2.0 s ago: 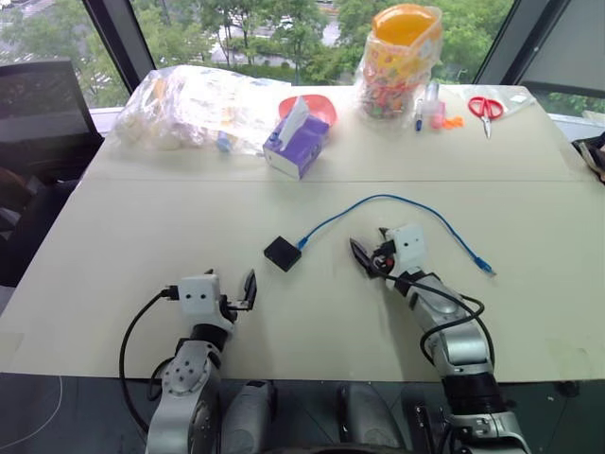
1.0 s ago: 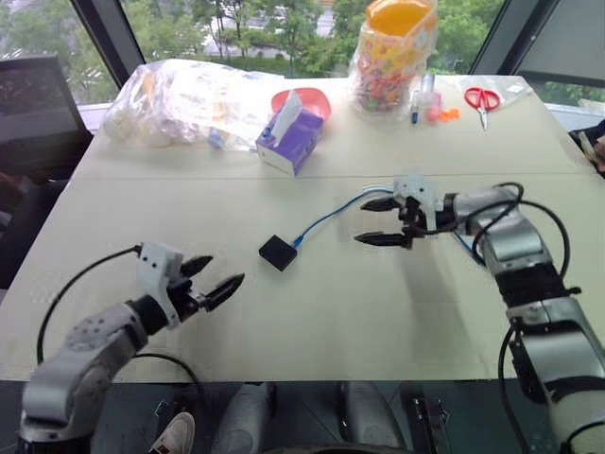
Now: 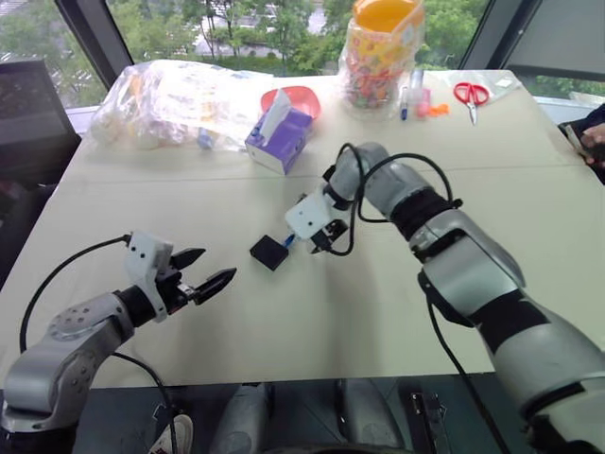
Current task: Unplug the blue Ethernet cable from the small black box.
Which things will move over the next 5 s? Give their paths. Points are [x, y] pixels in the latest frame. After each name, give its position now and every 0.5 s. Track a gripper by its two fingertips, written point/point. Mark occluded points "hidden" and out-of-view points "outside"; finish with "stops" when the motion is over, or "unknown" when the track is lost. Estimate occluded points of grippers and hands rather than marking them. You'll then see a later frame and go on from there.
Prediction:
small black box: [269, 253] [268, 253] [267, 233] [267, 209] [267, 185] [275, 181] [274, 186] [272, 193] [252, 196] [236, 191] [238, 203]
blue Ethernet cable: [386, 192] [385, 192] [383, 188] [381, 184] [380, 180] [383, 187] [381, 190] [380, 191] [368, 195] [359, 190] [355, 148]
left gripper: [206, 250]/[236, 269] [202, 253]/[235, 270] [210, 235]/[243, 252] [219, 211]/[252, 227] [228, 186]/[262, 202] [249, 191]/[281, 213] [263, 192]/[281, 203] [268, 197]/[279, 204] [246, 200]/[253, 209] [228, 196]/[236, 204] [229, 207]/[237, 216]
right gripper: [288, 225]/[311, 253] [277, 230]/[300, 253] [281, 217]/[293, 231] [284, 197]/[290, 207] [286, 178]/[286, 183] [294, 174]/[294, 180] [293, 181]/[294, 186] [295, 184]/[296, 201] [299, 178]/[304, 207] [292, 180]/[305, 214] [278, 182]/[291, 212]

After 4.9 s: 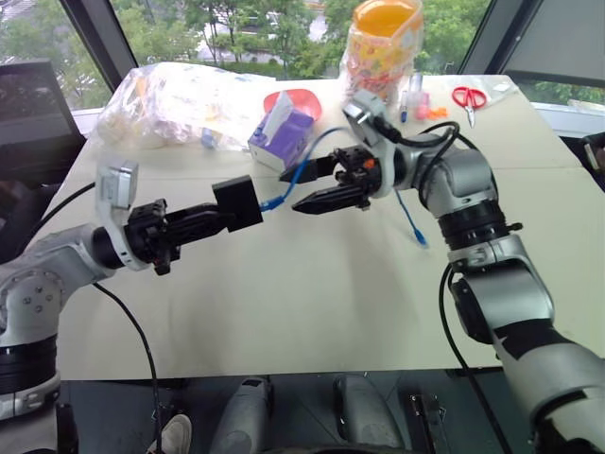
small black box: [237, 203] [240, 200] [245, 205] [249, 210] [252, 215] [252, 214] [253, 213] [252, 213] [251, 216] [268, 210] [290, 199]
blue Ethernet cable: [357, 142] [348, 173] [353, 173] [356, 171] [356, 164] [356, 164] [356, 168] [359, 170] [379, 172] [431, 168] [468, 177]
left gripper: [229, 207]/[236, 217] [232, 204]/[239, 214] [236, 210]/[244, 219] [240, 214]/[248, 224] [242, 218]/[251, 229] [243, 217]/[251, 227] [244, 216]/[252, 226] [243, 216]/[250, 226] [243, 219]/[250, 228] [262, 214]/[269, 221] [286, 201]/[293, 207]
right gripper: [278, 179]/[291, 208] [278, 197]/[292, 228] [277, 204]/[282, 221] [275, 207]/[277, 217] [273, 203]/[279, 221] [272, 204]/[278, 223] [273, 207]/[278, 224] [279, 212]/[281, 219] [300, 208]/[303, 212] [345, 193]/[345, 197] [373, 187]/[373, 190]

